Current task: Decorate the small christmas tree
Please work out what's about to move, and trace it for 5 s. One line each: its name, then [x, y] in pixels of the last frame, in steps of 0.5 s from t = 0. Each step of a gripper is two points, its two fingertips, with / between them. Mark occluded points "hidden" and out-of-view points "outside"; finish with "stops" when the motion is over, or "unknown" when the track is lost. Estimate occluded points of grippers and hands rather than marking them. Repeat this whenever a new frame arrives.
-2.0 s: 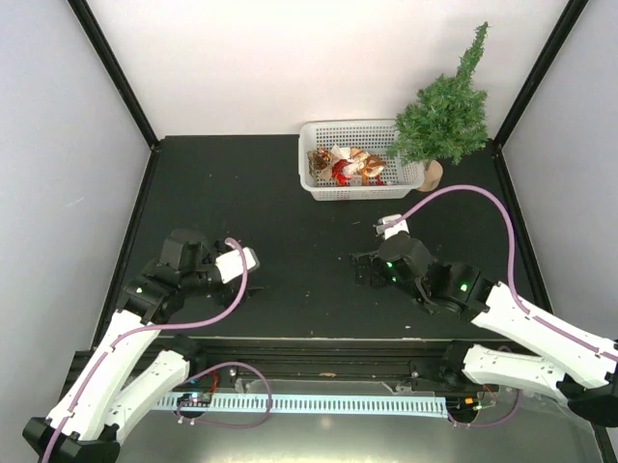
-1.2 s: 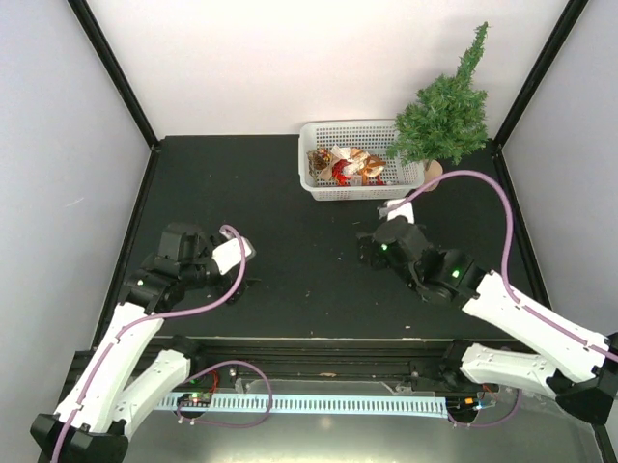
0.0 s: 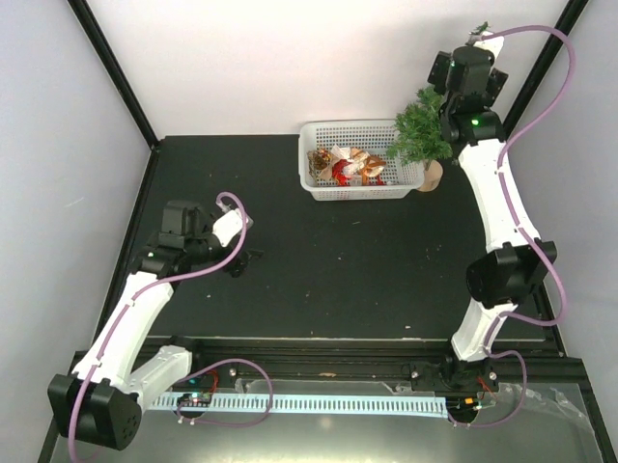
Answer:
small green christmas tree: [442, 121] [444, 121] [430, 145] [411, 180] [381, 209] [350, 218] stops
white plastic basket of ornaments: [360, 160] [360, 160] [360, 160] [360, 160] [360, 160] [360, 160] [360, 160] [360, 160] [360, 160] [360, 160] [371, 176]
robot's left gripper: [238, 227]/[260, 254] [239, 229]/[262, 255] [239, 229]/[262, 254] [236, 229]/[260, 254] [232, 225]/[258, 250] [230, 225]/[256, 249] [229, 223]/[255, 247] [228, 224]/[255, 248] stops
robot's right gripper: [473, 56]/[514, 76] [485, 55]/[513, 71] [504, 73]/[505, 73] [521, 98]/[523, 99] [423, 138]/[425, 138] [367, 142]/[372, 142] [364, 129]/[405, 131] [413, 104]/[456, 116] [419, 114]/[452, 125] [423, 146]/[450, 153] [434, 197]/[460, 204]

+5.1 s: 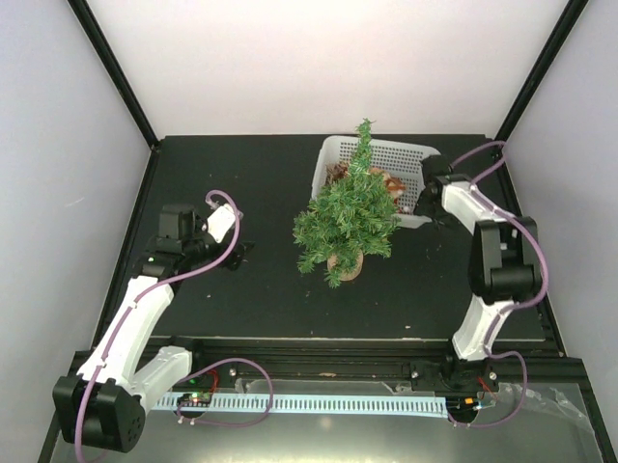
white plastic basket of ornaments: [375, 181] [394, 193] [395, 194] [405, 199] [429, 210] [431, 210] [431, 210] [430, 211] [425, 215] [408, 227] [408, 227]
robot's right gripper: [443, 208]/[469, 217] [473, 210]/[497, 228] [446, 160]/[465, 168] [459, 208]/[472, 215] [461, 239]/[473, 246] [452, 189]/[476, 205] [498, 172]/[523, 194] [488, 150]/[510, 169] [476, 170]/[495, 188] [460, 191]/[478, 211] [437, 179]/[462, 192]

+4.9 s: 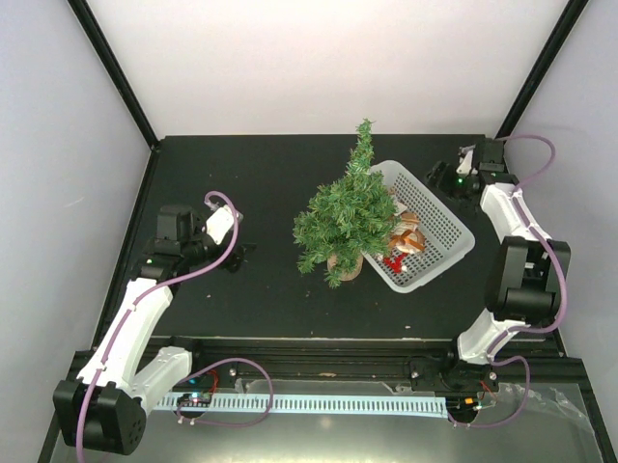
white plastic basket of ornaments: [408, 227] [408, 227] [408, 227] [407, 220] [415, 214] [426, 213] [426, 214] [426, 215] [425, 230] [425, 253] [424, 260]
string lights with clear battery box: hidden hidden hidden [393, 231] [396, 227] [401, 222] [401, 223] [401, 225] [400, 238] [397, 258] [398, 264]
robot's right gripper: [439, 177]/[463, 191] [439, 179]/[468, 186] [432, 194]/[459, 198] [449, 200]/[463, 202] [486, 205]/[508, 212] [461, 187]/[476, 192] [436, 228]/[444, 231] [434, 245]/[441, 247] [428, 258]/[434, 261] [418, 284]/[423, 286] [420, 258]/[429, 263]

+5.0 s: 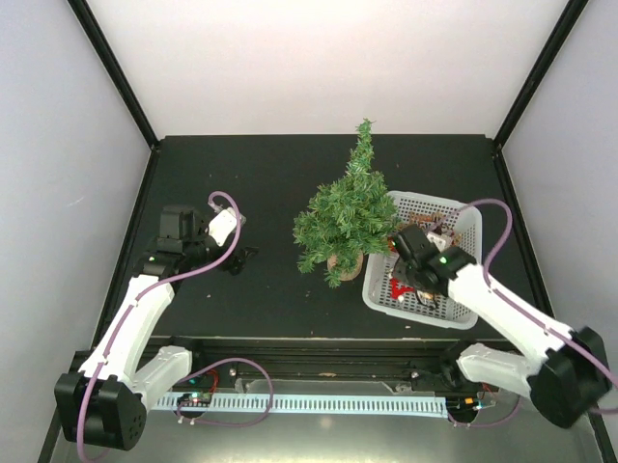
white plastic basket of ornaments: [424, 260] [424, 260] [428, 261] [449, 266] stops
string lights with clear battery box: [398, 264] [398, 264] [401, 265] [417, 271] stops
robot's right gripper: [419, 261]/[429, 265] [460, 267]/[464, 271] [484, 275]/[488, 280] [506, 268]/[510, 273] [482, 265]/[493, 276] [460, 264]/[472, 273] [435, 268]/[445, 272] [428, 269]/[435, 272] [425, 272]/[433, 275] [425, 274]/[429, 276] [431, 269]/[435, 271]

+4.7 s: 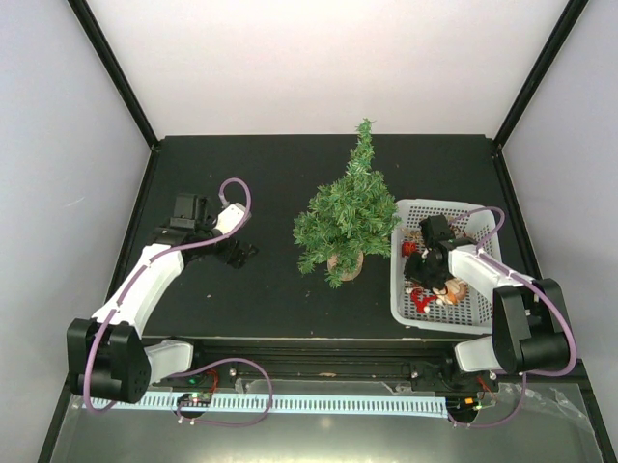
string lights with clear battery box: [417, 271] [420, 270] [429, 265] [439, 258] [451, 250] [462, 245] [462, 240] [428, 276] [405, 283] stops
robot's left gripper: [231, 232]/[256, 252] [231, 231]/[256, 251] [224, 226]/[250, 249] [210, 199]/[238, 230] [205, 190]/[233, 228] [229, 201]/[248, 248] [247, 213]/[260, 261] [254, 217]/[265, 265] [263, 219]/[273, 265] [264, 230]/[274, 274] [266, 238]/[275, 281]
robot's right gripper: [425, 274]/[429, 276] [440, 252]/[444, 253] [465, 230]/[469, 232] [495, 207]/[500, 210] [537, 186]/[542, 189] [554, 145]/[560, 149] [565, 124]/[570, 128] [554, 104]/[557, 108] [496, 159]/[500, 163] [439, 243]/[454, 252] [417, 258]/[430, 268]

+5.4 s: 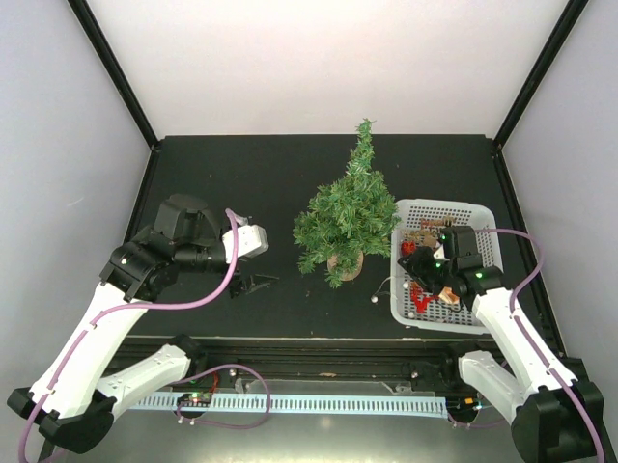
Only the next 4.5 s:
robot's right gripper: [413, 256]/[424, 267] [430, 258]/[444, 267] [425, 270]/[440, 276] [418, 272]/[432, 277] [415, 260]/[429, 265] [421, 257]/[422, 257] [431, 247]/[431, 247] [419, 249]/[434, 254] [416, 251]/[428, 254] [413, 250]/[427, 253]

